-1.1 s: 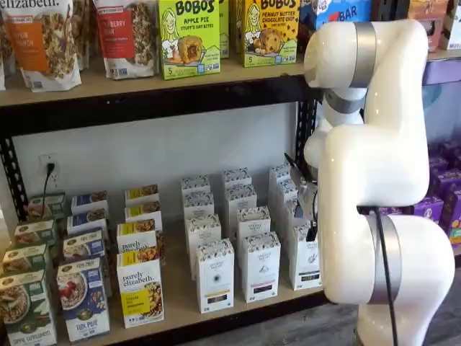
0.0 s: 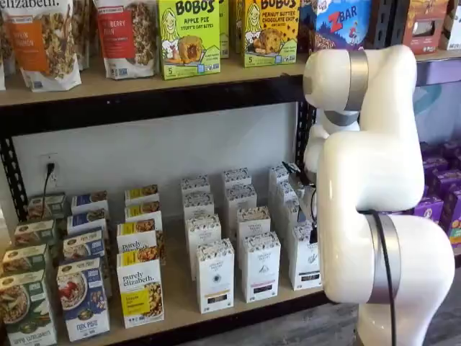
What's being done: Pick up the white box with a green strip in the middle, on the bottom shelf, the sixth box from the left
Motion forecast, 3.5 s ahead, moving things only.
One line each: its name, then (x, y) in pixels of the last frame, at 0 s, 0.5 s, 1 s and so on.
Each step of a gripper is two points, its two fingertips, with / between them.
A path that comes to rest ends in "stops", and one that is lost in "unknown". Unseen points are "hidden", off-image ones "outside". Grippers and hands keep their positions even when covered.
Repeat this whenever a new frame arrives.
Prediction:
robot gripper: (313, 242)/(344, 236) (314, 247)/(345, 241) (314, 252)/(346, 245) (314, 254)/(343, 248) (314, 254)/(339, 248) (313, 254)/(335, 249) stops

